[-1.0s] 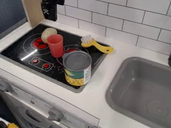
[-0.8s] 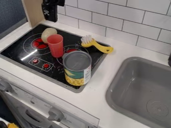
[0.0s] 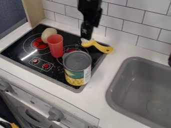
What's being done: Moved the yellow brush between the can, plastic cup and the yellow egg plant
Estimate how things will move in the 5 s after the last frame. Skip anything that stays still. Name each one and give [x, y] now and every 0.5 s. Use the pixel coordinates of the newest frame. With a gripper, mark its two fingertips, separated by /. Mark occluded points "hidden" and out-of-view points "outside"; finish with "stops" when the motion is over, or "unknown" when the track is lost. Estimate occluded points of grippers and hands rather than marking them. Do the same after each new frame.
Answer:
yellow dish brush: [95, 45] [95, 45] [95, 45] [95, 45] [93, 44] [90, 41] [78, 41] [65, 42] [51, 42] [45, 43] [44, 42]
red plastic cup: [56, 45] [56, 45] [56, 45] [56, 45] [56, 45] [56, 45] [48, 44] [39, 42] [30, 41] [24, 39] [20, 39]
black robot gripper: [85, 40]/[92, 32] [90, 49]/[99, 40] [94, 54]/[102, 46] [95, 53]/[98, 49] [94, 51]/[97, 47] [92, 48]/[93, 43] [81, 47]/[82, 42] [68, 47]/[69, 43] [55, 48]/[56, 43] [49, 48]/[49, 43] [47, 48]/[48, 43]

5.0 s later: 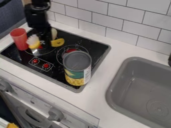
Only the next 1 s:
yellow dish brush: [44, 42] [59, 46] [65, 52]
black robot gripper: [47, 48]/[48, 43] [61, 53]/[62, 49] [65, 58]/[67, 54]

